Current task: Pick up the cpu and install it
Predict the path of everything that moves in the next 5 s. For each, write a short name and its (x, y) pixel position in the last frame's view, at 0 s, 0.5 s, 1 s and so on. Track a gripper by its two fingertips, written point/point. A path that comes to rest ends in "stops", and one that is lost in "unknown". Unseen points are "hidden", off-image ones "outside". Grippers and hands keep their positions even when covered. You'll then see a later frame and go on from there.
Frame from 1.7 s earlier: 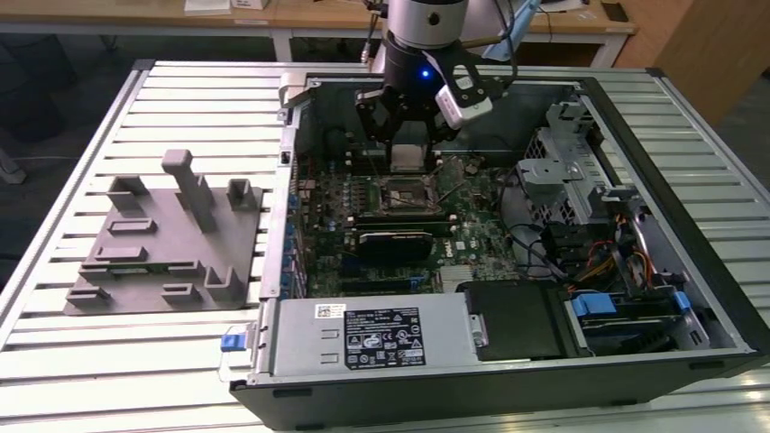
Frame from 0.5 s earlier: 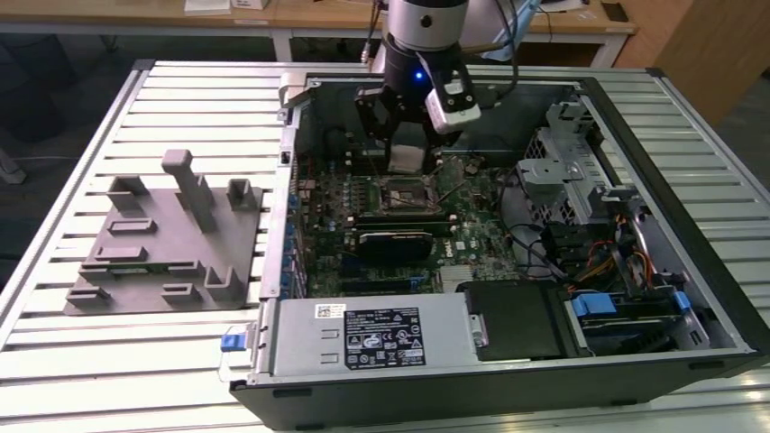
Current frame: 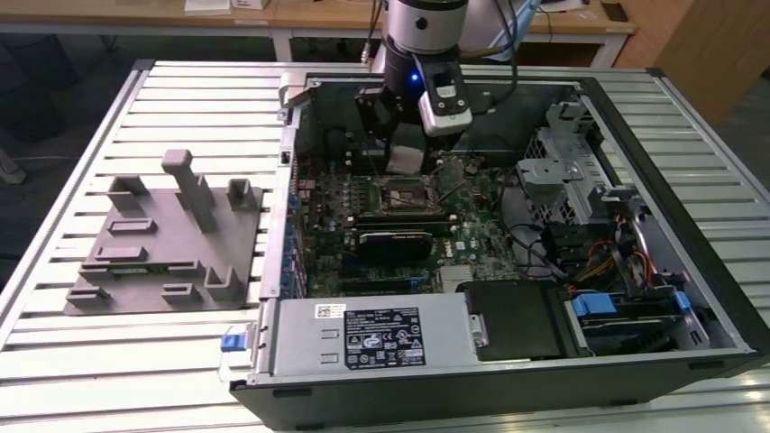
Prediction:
gripper: (423, 166)/(391, 160) (422, 168)/(391, 160) (422, 170)/(392, 160) (421, 171)/(392, 160) (420, 173)/(393, 160) (419, 175)/(394, 160) (418, 176)/(395, 160) (417, 178)/(396, 160) stops

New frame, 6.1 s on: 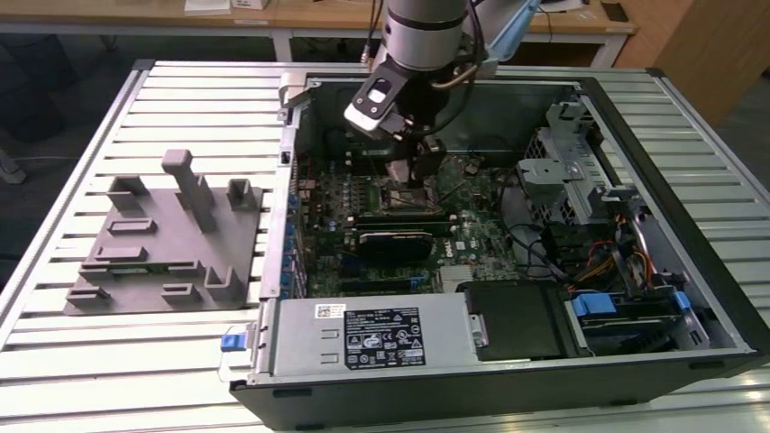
silver square CPU: (403, 168) (404, 169) (405, 170) (405, 171) (406, 173) (407, 176) (408, 180) (408, 182) stops
gripper: (413, 186)/(403, 164) (413, 187)/(404, 165) (412, 188)/(405, 166) (411, 189)/(406, 167) (413, 190)/(409, 168) (413, 193)/(409, 170) (413, 195)/(409, 173) (412, 196)/(408, 174) (411, 197)/(408, 175) stops

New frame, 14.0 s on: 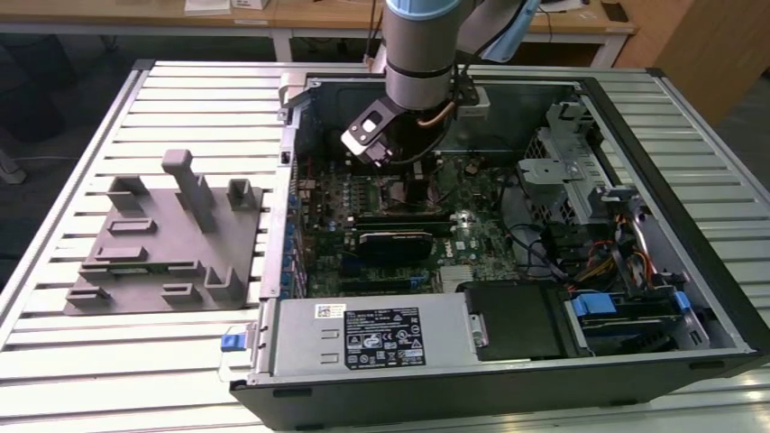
gripper: (410, 207)/(407, 182) (411, 206)/(407, 181) (412, 200)/(408, 175) (412, 195)/(409, 170) (413, 190)/(409, 165) (413, 188)/(410, 163) (414, 185)/(410, 160) (414, 185)/(410, 160) (413, 183)/(411, 164) (412, 178)/(411, 171) (412, 174)/(412, 174)

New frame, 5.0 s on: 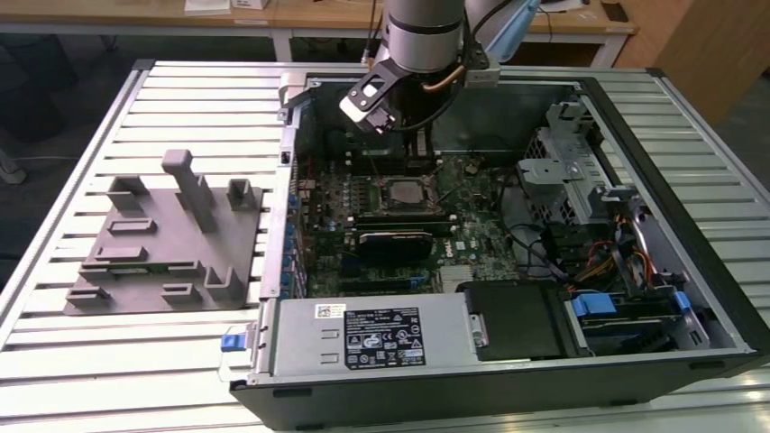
gripper: (412, 174)/(412, 174) (412, 174)/(412, 173) (413, 170)/(412, 170) (413, 170)/(413, 169) (413, 170)/(413, 169) (413, 168)/(413, 168) (413, 165)/(413, 165) (414, 163)/(413, 162) (415, 162)/(415, 162) (420, 162)/(420, 162) (425, 162)/(425, 162)

